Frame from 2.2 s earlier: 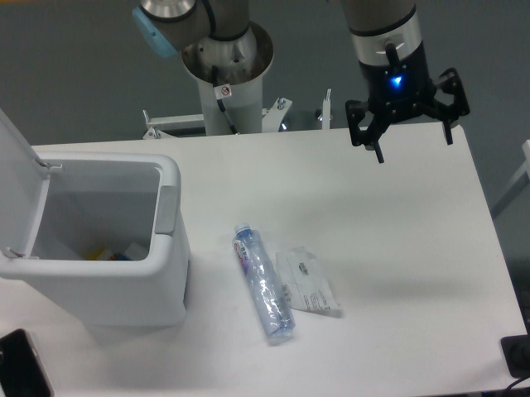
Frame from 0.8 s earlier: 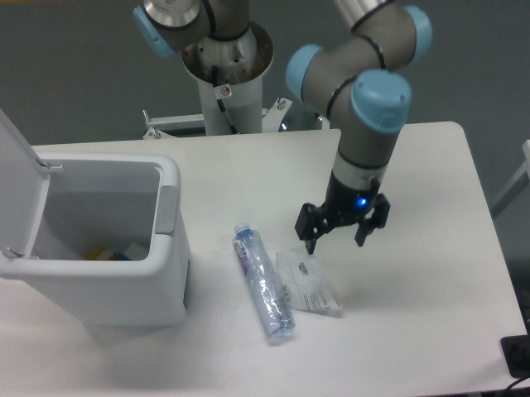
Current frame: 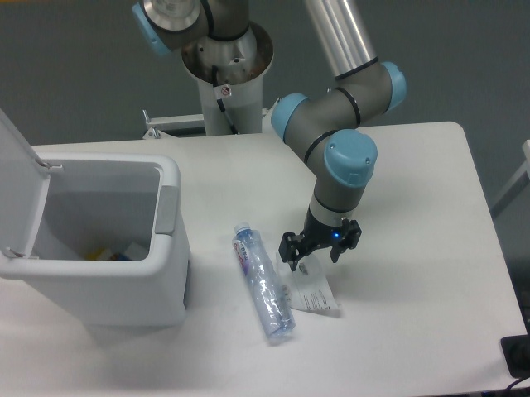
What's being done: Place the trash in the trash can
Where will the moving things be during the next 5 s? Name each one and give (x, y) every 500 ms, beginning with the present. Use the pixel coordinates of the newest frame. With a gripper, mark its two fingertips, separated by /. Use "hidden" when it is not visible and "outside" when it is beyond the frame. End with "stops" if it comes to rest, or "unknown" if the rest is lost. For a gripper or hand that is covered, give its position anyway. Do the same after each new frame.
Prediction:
white plastic wrapper: (307, 282) (318, 288) (357, 278) (338, 242) (162, 216) (123, 228) (126, 248) (127, 254) stops
gripper: (333, 258)/(292, 266) (309, 263)/(309, 263) (363, 254)/(363, 254) (332, 212)/(332, 212) (148, 172)/(148, 172) (87, 186)/(87, 186) (134, 187)/(70, 169) (220, 180)/(151, 173) (347, 223)/(291, 231) (351, 272)/(301, 285) (303, 304)/(258, 315)

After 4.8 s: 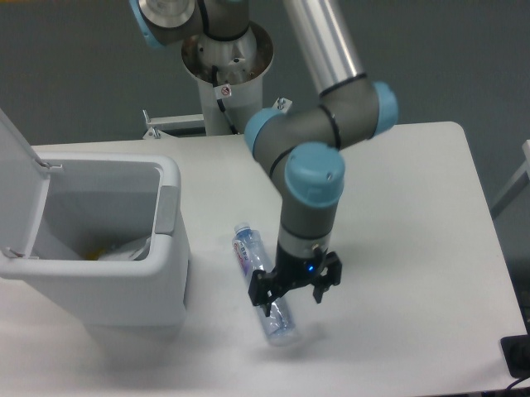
clear plastic bottle: (264, 284) (264, 284) (264, 284) (264, 284) (266, 281) (268, 275) (271, 268) (236, 259) (126, 246) (105, 237) (127, 243)
gripper: (316, 298)/(269, 310) (294, 309)/(250, 320) (297, 313)/(254, 324) (296, 315)/(259, 326) (293, 317)/(266, 325) (295, 317)/(267, 325) (333, 329)/(297, 336) (296, 268)/(240, 261) (107, 266)/(55, 246) (65, 274)/(14, 248) (122, 249)/(42, 220)

